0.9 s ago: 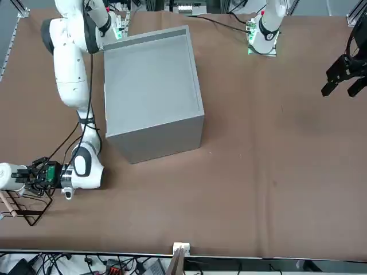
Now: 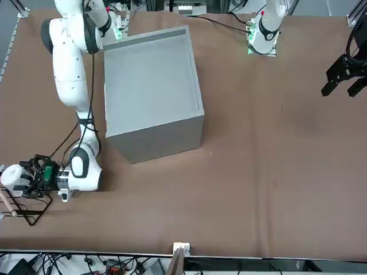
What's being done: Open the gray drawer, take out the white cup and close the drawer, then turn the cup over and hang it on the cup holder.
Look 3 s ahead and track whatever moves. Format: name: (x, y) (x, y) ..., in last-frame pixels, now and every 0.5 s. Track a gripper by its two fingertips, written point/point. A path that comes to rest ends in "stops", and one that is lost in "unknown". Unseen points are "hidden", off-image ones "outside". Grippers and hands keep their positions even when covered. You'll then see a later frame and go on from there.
left gripper: (21, 176)/(14, 188) (6, 162)/(0, 186) (41, 164)/(21, 175) outside outside outside (39, 84)/(14, 86)

